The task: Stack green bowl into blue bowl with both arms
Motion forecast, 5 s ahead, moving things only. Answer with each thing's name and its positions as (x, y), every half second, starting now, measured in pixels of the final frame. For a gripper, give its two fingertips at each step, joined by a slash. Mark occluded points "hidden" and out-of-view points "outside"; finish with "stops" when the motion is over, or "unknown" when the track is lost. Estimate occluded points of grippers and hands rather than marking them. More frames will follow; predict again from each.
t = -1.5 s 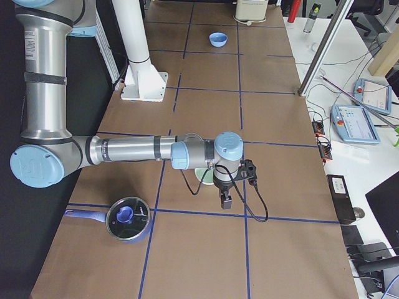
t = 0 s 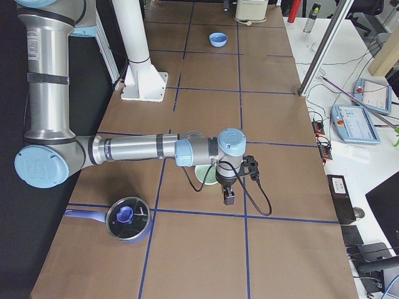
blue bowl: (218, 39) (218, 39) (218, 39) (218, 48) (219, 64) (218, 78) (214, 86) stops
left gripper: (226, 11)/(226, 9) (223, 21)/(223, 19) (220, 32)/(220, 29) (218, 44)/(218, 42) (217, 59)/(217, 57) (216, 73)/(216, 71) (212, 80)/(212, 78) outside outside outside outside
right gripper: (229, 205)/(228, 201) (229, 205)/(228, 201) (229, 205)/(228, 201) (229, 205)/(228, 201) (229, 205)/(228, 201) (229, 205)/(228, 201) (229, 204)/(228, 200) (229, 199)/(228, 196) (230, 195)/(229, 191) (227, 192)/(226, 187) (220, 192)/(219, 185)

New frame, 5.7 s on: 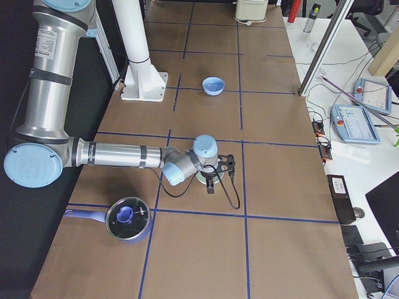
green bowl: (209, 171) (217, 152) (225, 133) (226, 117) (221, 102) (215, 87) stops
right gripper: (211, 193)/(210, 181) (216, 171)/(216, 162) (222, 149)/(223, 142) (222, 129)/(223, 124) (216, 111)/(217, 107) (209, 93)/(211, 90) (214, 93)/(216, 90) (224, 100)/(225, 96) (236, 120)/(237, 116) (242, 162)/(241, 158) (228, 206)/(227, 203)

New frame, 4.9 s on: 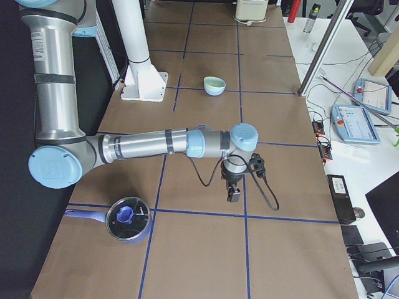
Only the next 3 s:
right gripper: (233, 202)/(233, 198) (213, 218)/(213, 214) (209, 219)/(209, 215) (209, 218)/(209, 215) stops

